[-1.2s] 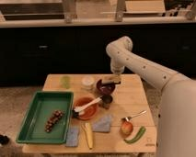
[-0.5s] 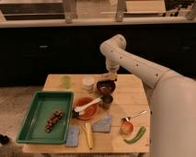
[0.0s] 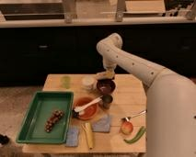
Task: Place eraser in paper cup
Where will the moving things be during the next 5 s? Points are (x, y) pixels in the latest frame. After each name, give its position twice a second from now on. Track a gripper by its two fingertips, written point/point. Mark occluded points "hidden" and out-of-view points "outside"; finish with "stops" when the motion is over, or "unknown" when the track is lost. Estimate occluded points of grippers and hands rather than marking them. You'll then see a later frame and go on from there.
wooden eraser with black felt: (105, 76) (102, 76) (101, 75) (102, 72) (100, 71) (95, 75) (91, 79) (89, 80) (86, 80) stops
robot's right gripper: (110, 75)/(110, 74) (107, 74)/(107, 73) (105, 74)/(105, 73) (107, 71)/(107, 70) (105, 70)/(105, 68) (99, 72)/(99, 71) (95, 75)/(94, 74) (92, 76)/(92, 75) (90, 76)/(90, 75) (88, 76)/(88, 75) (91, 78)/(87, 73)

